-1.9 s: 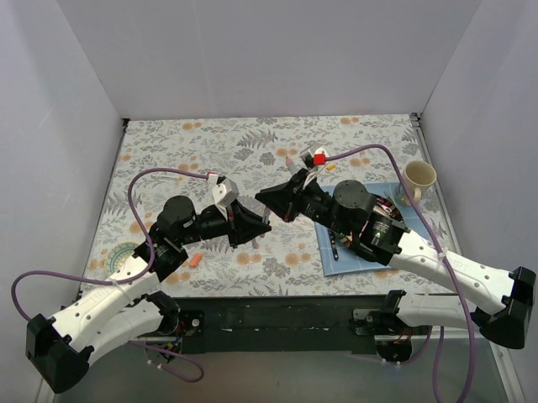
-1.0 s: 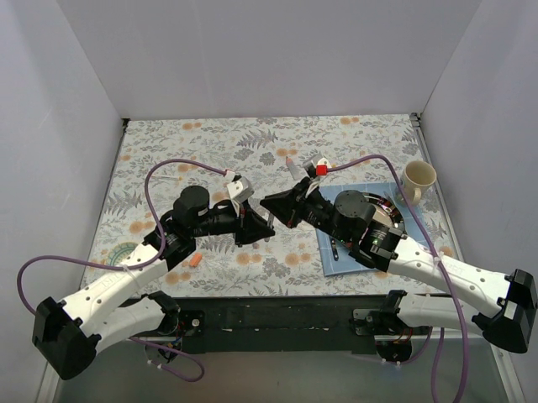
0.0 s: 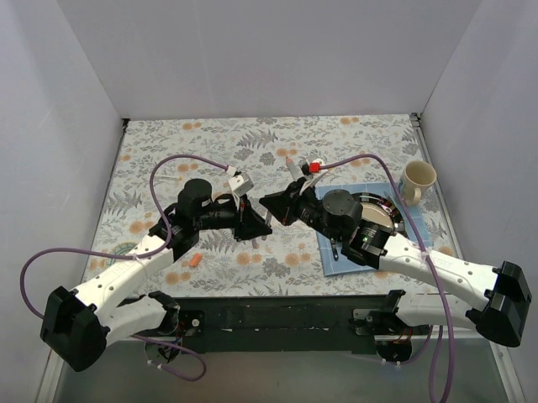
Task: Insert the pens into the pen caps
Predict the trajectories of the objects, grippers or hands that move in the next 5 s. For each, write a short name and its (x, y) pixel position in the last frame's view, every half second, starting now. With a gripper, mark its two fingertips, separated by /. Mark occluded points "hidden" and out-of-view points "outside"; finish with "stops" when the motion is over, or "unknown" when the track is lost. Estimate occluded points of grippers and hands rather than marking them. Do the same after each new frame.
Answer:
white pen with pink end: (267, 222) (263, 222) (260, 222) (258, 222) (255, 220) (250, 194) (248, 187) (250, 191) (247, 194) stops
robot's left gripper: (270, 223)/(271, 226) (264, 224)/(266, 226) (261, 226)/(263, 229) (259, 224)/(261, 226) (256, 223)/(259, 225) (255, 197)/(257, 200) (253, 188)/(254, 191) (255, 195)/(256, 198) stops
robot's right gripper: (261, 201)/(262, 201) (259, 203)/(260, 202) (255, 205)/(256, 205) (256, 204)/(256, 204) (248, 205)/(249, 205) (256, 204)/(265, 200) (257, 218)/(269, 207) (243, 220)/(252, 209) (246, 211)/(247, 211) (246, 217)/(247, 216) (243, 223)/(251, 213)

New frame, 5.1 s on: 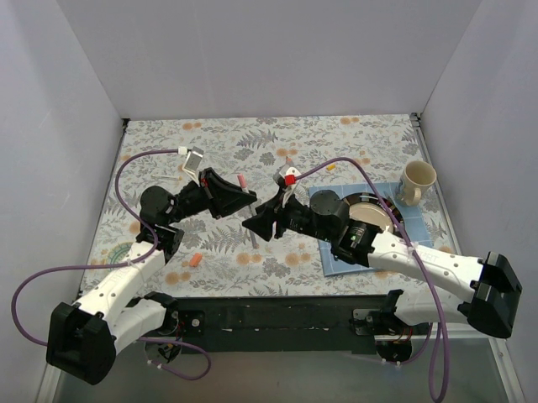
white pen with pink end: (249, 196) (246, 198) (257, 205) (258, 213) (258, 219) (256, 215) (256, 208) (259, 201) (262, 189) (262, 180) (265, 177)
pink pen cap: (242, 181) (240, 183) (251, 190) (252, 197) (252, 203) (248, 199) (247, 194) (250, 186) (252, 175) (253, 166) (255, 163)
robot's left gripper: (255, 193)/(256, 195) (254, 195)/(255, 198) (252, 191)/(256, 204) (252, 181)/(255, 197) (254, 188)/(255, 191) (249, 187)/(249, 189) (247, 184)/(247, 185) (251, 173)/(252, 173) (253, 166)/(254, 167) (254, 158)/(255, 159) (254, 157)/(254, 158)
robot's right gripper: (242, 222)/(250, 212) (239, 214)/(240, 213) (248, 222)/(249, 221) (249, 230)/(250, 229) (249, 235)/(250, 233) (248, 228)/(249, 227) (251, 223)/(252, 221) (252, 212)/(253, 210) (258, 203)/(259, 202) (256, 197)/(257, 196) (257, 194)/(257, 193)

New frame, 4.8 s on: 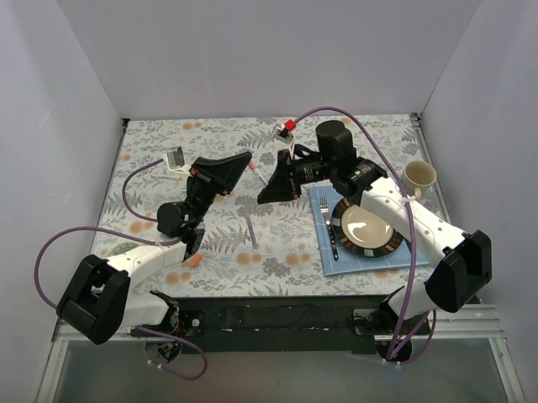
white pen with pink end: (262, 180) (271, 173) (270, 194) (268, 216) (266, 233) stops
pink pen cap: (252, 165) (261, 159) (263, 179) (264, 200) (264, 217) stops
white pen with yellow tip: (166, 177) (166, 177) (166, 177) (166, 177) (166, 177) (166, 177) (166, 177) hidden hidden hidden (220, 188)
robot's left gripper: (254, 158)/(254, 158) (263, 148)/(263, 150) (267, 179)/(270, 179) (261, 203)/(264, 202) (261, 212)/(265, 211) (251, 202)/(267, 197) (182, 158)/(189, 145) (167, 183)/(172, 174) (168, 183)/(173, 173) (169, 188)/(170, 185) (207, 197)/(209, 195)
robot's right gripper: (256, 196)/(257, 195) (263, 188)/(263, 186) (299, 230)/(308, 214) (303, 232)/(316, 224) (307, 231)/(321, 223) (308, 232)/(322, 225) (308, 232)/(322, 225) (306, 231)/(321, 224) (305, 231)/(319, 223) (305, 231)/(319, 223) (297, 218)/(312, 215)

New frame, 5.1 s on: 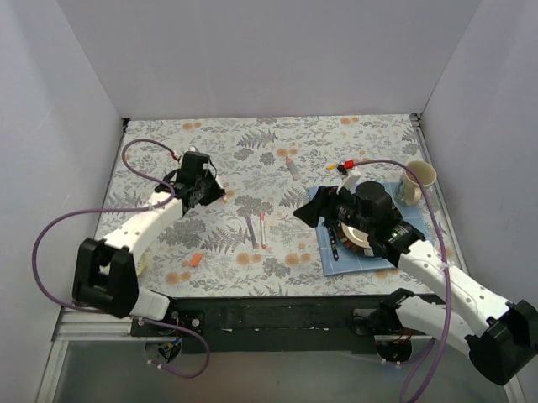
white pen with yellow tip: (220, 188) (244, 196) (267, 205) (281, 211) (288, 212) (249, 175) (241, 174) (236, 177) (234, 177) (231, 176) (226, 175)
robot's left gripper: (218, 194)/(221, 193) (262, 208)/(264, 208) (274, 212)/(276, 212) (283, 213)/(286, 214) (289, 215)/(290, 215) (253, 183)/(256, 184) (239, 186)/(242, 187) (239, 186)/(243, 187) (238, 185)/(242, 187) (237, 185)/(240, 186) (230, 182)/(234, 183)
robot's right gripper: (294, 212)/(309, 208) (274, 189)/(286, 186) (269, 191)/(271, 190) (273, 192)/(273, 192) (272, 195)/(276, 193) (305, 157)/(326, 157) (331, 150)/(344, 159) (330, 160)/(340, 167) (332, 164)/(337, 168) (329, 170)/(330, 170) (316, 182)/(316, 182)

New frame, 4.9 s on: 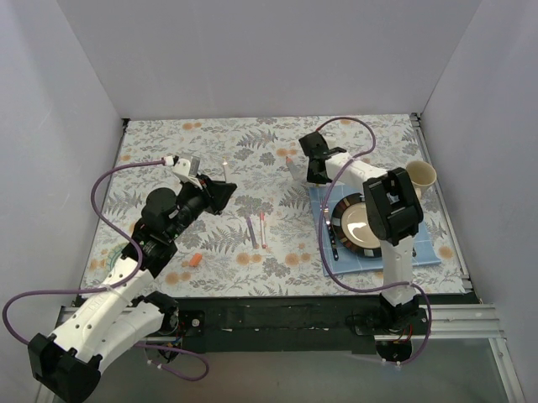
white pen with yellow tip: (226, 175) (224, 175) (221, 175) (221, 175) (222, 175) (223, 175) (228, 178) (233, 179) (243, 178) (251, 181) (255, 180)
yellow pen cap: hidden (311, 153) hidden (290, 128) (284, 122) (281, 119) stops
robot's left gripper: (231, 182)/(235, 183) (228, 181)/(232, 182) (225, 181)/(229, 182) (225, 181)/(229, 182) (226, 182)/(230, 182) (227, 182)/(231, 183) (230, 184)/(234, 185) (238, 187)/(242, 187) (252, 187)/(255, 187) (261, 191)/(263, 192) (258, 189)/(263, 191)
robot's right gripper: (318, 181)/(318, 181) (295, 208)/(295, 208) (291, 197)/(305, 194) (301, 145)/(317, 147) (296, 122)/(308, 126) (290, 121)/(302, 125) (289, 129)/(301, 132) (292, 138)/(301, 137) (265, 208)/(268, 199) (251, 208)/(255, 200) (251, 202)/(251, 202)

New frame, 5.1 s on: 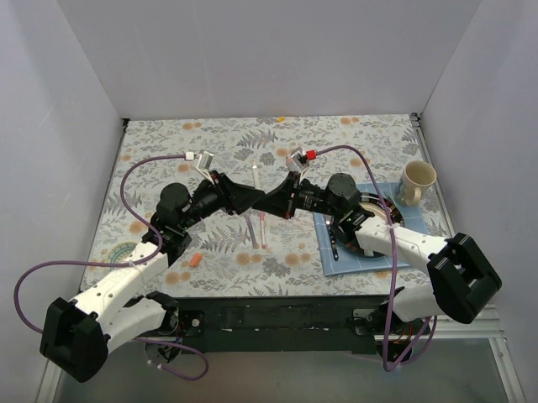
white pen with yellow tip: (256, 180) (259, 190) (261, 186) (262, 183) (258, 178) (255, 177) (254, 179) (254, 180) (254, 180) (262, 151) (280, 118)
robot's left gripper: (257, 188)/(264, 190) (262, 180)/(264, 181) (264, 176)/(267, 177) (265, 174)/(267, 175) (258, 167)/(259, 167) (256, 166)/(258, 166) (255, 172)/(257, 171) (255, 170)/(256, 170) (255, 170)/(256, 170) (245, 173)/(258, 170) (209, 172)/(232, 170)
robot's right gripper: (253, 203)/(253, 203) (255, 210)/(255, 210) (257, 209)/(259, 206) (259, 202)/(262, 199) (264, 196)/(268, 193) (261, 196)/(264, 194) (260, 197)/(262, 195) (259, 199)/(260, 198) (259, 198)/(259, 198) (267, 172)/(267, 172) (288, 132)/(288, 132)

